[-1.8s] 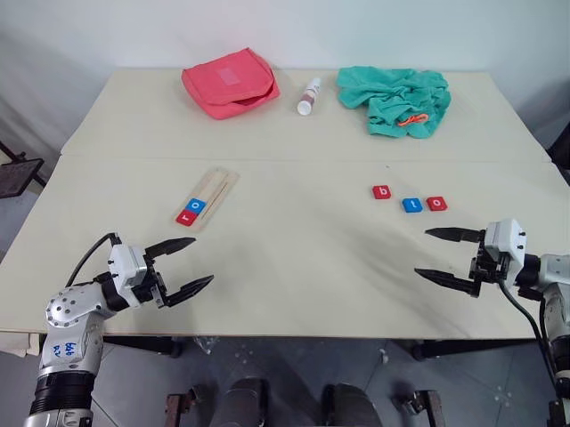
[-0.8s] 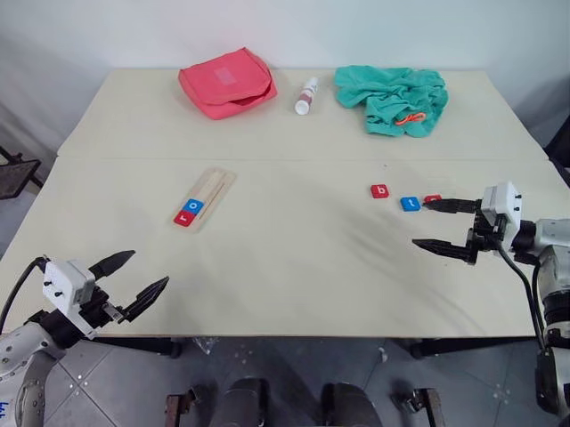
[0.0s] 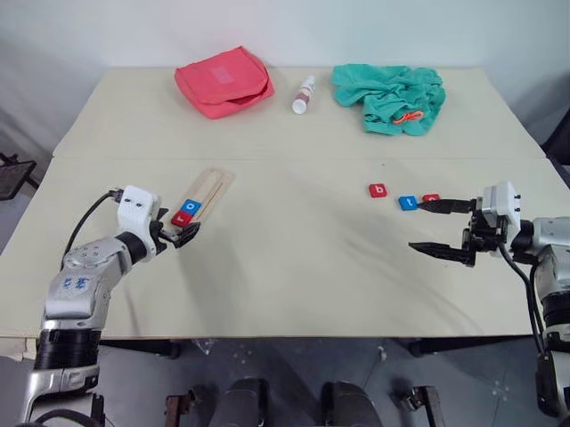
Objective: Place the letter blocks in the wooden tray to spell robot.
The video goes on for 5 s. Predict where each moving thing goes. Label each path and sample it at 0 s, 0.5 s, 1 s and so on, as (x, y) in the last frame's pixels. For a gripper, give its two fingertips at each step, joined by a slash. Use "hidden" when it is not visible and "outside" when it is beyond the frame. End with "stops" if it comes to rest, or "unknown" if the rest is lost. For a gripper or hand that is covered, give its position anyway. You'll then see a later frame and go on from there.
wooden tray: (201, 200) (219, 206) (236, 212) (280, 232) (322, 251) (341, 259) (341, 258) (342, 258) (340, 258) stops
red letter r block: (181, 219) (196, 223) (210, 227) (248, 238) (286, 250) (305, 254) (305, 253) (306, 253) (304, 253) stops
blue letter o block: (191, 207) (208, 212) (225, 217) (266, 233) (305, 248) (324, 254) (324, 254) (325, 254) (323, 254) stops
red letter b block: (378, 190) (381, 191) (384, 192) (386, 192) (387, 192) (388, 193) (388, 192) (389, 193) (386, 192) stops
red letter o block: (432, 201) (435, 203) (439, 204) (441, 205) (442, 205) (444, 205) (444, 206) (445, 206) (442, 205) (440, 204) (437, 203)
blue letter t block: (408, 203) (411, 204) (415, 205) (416, 206) (417, 206) (419, 206) (419, 206) (420, 207) (417, 206) (416, 206) (413, 204)
left gripper: (168, 210)/(200, 223) (188, 213)/(214, 231) (208, 215)/(229, 238) (252, 225)/(263, 254) (293, 235)/(297, 268) (312, 240)/(316, 275) (294, 197)/(304, 236) (252, 209)/(262, 252) (246, 227)/(252, 271) (249, 232)/(253, 275) (255, 229)/(258, 273)
right gripper: (417, 206)/(408, 244) (417, 208)/(409, 247) (417, 211)/(410, 250) (424, 225)/(419, 266) (442, 240)/(434, 282) (456, 245)/(443, 286) (457, 237)/(441, 276) (462, 216)/(433, 241) (467, 216)/(431, 234) (468, 218)/(431, 234) (455, 199)/(419, 214)

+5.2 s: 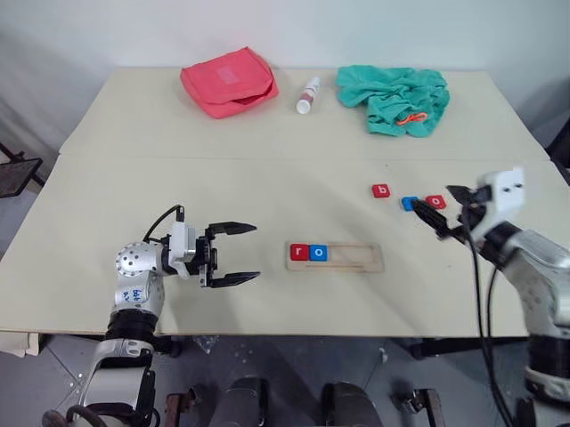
red letter b block: (380, 190) (379, 190) (371, 189) (375, 189) (398, 198) (423, 248) (420, 255) (420, 256) (420, 256) (419, 257) (380, 230)
left gripper: (257, 228)/(260, 273) (257, 237)/(261, 283) (256, 241)/(262, 287) (255, 241)/(261, 288) (249, 240)/(254, 286) (247, 234)/(253, 280) (248, 236)/(253, 281) (240, 240)/(244, 285) (238, 250)/(242, 296) (238, 254)/(242, 302) (238, 246)/(243, 291)
right gripper: (446, 187)/(411, 201) (397, 174)/(368, 187) (379, 179)/(356, 190) (378, 180)/(362, 188) (401, 192)/(384, 195) (426, 241)/(408, 242) (432, 240)/(402, 245) (440, 231)/(409, 254) (422, 235)/(416, 271) (414, 248)/(413, 267) (375, 220)/(373, 238)

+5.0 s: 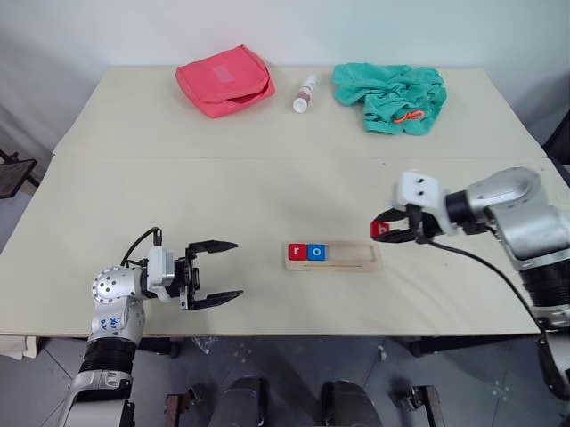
red letter b block: (380, 230) (354, 240) (332, 248) stops
left gripper: (238, 246)/(243, 291) (239, 246)/(245, 291) (240, 246)/(246, 291) (241, 246)/(246, 291) (241, 246)/(248, 291) (245, 233)/(250, 279) (246, 236)/(250, 281) (246, 236)/(250, 281) (248, 235)/(252, 281) (248, 241)/(253, 287) (246, 243)/(252, 290)
right gripper: (375, 220)/(373, 238) (348, 230)/(347, 249) (326, 238)/(326, 258) (331, 235)/(332, 266) (383, 221)/(372, 254) (476, 218)/(448, 241) (487, 216)/(459, 239) (488, 215)/(460, 238) (485, 195)/(453, 214) (455, 190)/(424, 201) (444, 190)/(419, 199)

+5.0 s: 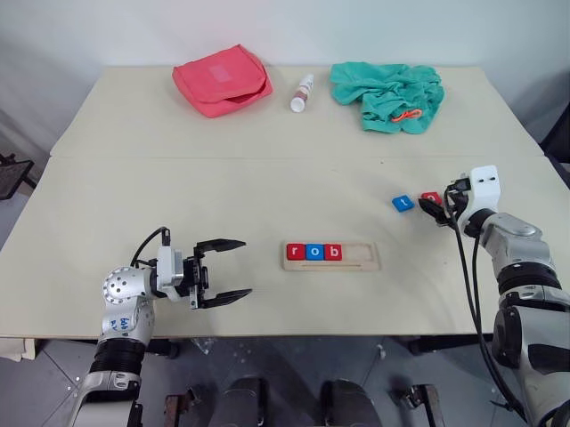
red letter o block: (431, 199) (427, 204) (423, 241) (418, 247) (413, 253) (412, 256) (410, 257) (387, 231) (353, 247) (353, 251) (352, 252)
left gripper: (246, 243)/(252, 290) (248, 237)/(252, 283) (246, 235)/(250, 281) (245, 238)/(250, 284) (245, 241)/(249, 287) (243, 251)/(247, 297) (241, 254)/(245, 302) (241, 252)/(245, 299) (242, 249)/(246, 297) (242, 249)/(246, 297) (243, 245)/(247, 291)
right gripper: (444, 190)/(419, 199) (435, 198)/(417, 205) (430, 238)/(412, 241) (428, 236)/(410, 252) (426, 235)/(408, 263) (421, 238)/(412, 272) (409, 248)/(406, 266) (387, 222)/(384, 241) (352, 237)/(351, 257) (351, 235)/(352, 261) (381, 218)/(373, 251)

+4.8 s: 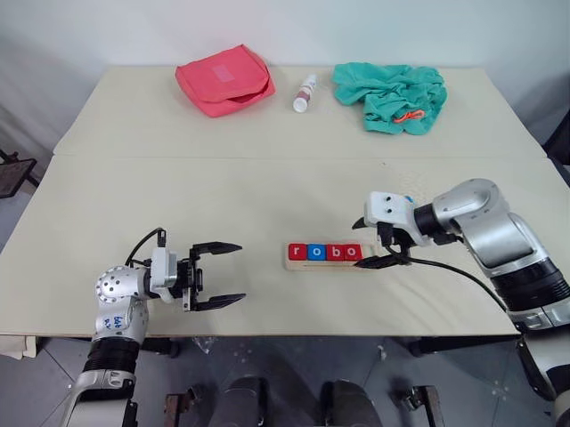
blue letter t block: (405, 204) (403, 204) (404, 204) (406, 203) (414, 214) (416, 241) (414, 255) (412, 262) stops
left gripper: (242, 247)/(246, 294) (244, 241)/(248, 286) (249, 231)/(254, 276) (247, 235)/(251, 281) (243, 239)/(246, 284) (234, 237)/(238, 283) (224, 237)/(229, 284) (225, 238)/(228, 286) (226, 240)/(228, 287) (226, 250)/(228, 298) (226, 259)/(227, 310)
right gripper: (352, 229)/(354, 265) (426, 202)/(402, 230) (423, 194)/(394, 211) (417, 196)/(396, 206) (422, 209)/(404, 216) (423, 238)/(405, 242) (422, 252)/(403, 255) (438, 253)/(406, 260) (425, 241)/(413, 278) (415, 247)/(410, 275) (404, 253)/(407, 272)

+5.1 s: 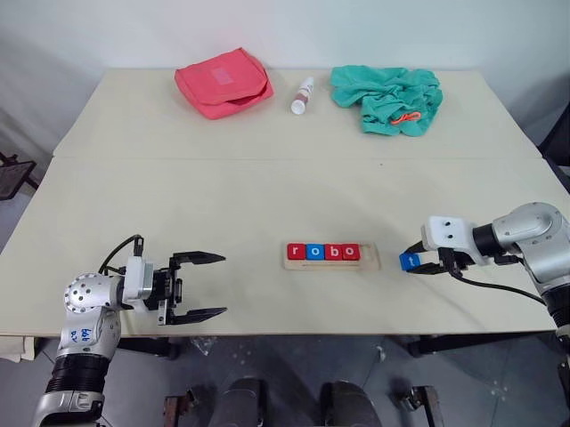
blue letter t block: (410, 261) (392, 255) (375, 249) (368, 247) (366, 250) stops
left gripper: (226, 258)/(227, 309) (229, 255)/(231, 305) (231, 251)/(235, 301) (232, 251)/(236, 300) (234, 250)/(238, 300) (236, 250)/(240, 301) (236, 249)/(240, 299) stops
right gripper: (404, 252)/(407, 271) (387, 246)/(389, 265) (370, 239)/(371, 259) (364, 238)/(363, 257) (379, 244)/(378, 258) (393, 251)/(393, 258) (377, 252)/(377, 256) (378, 248)/(378, 251) (360, 240)/(360, 243) (355, 241)/(355, 244) (354, 244)/(354, 246)

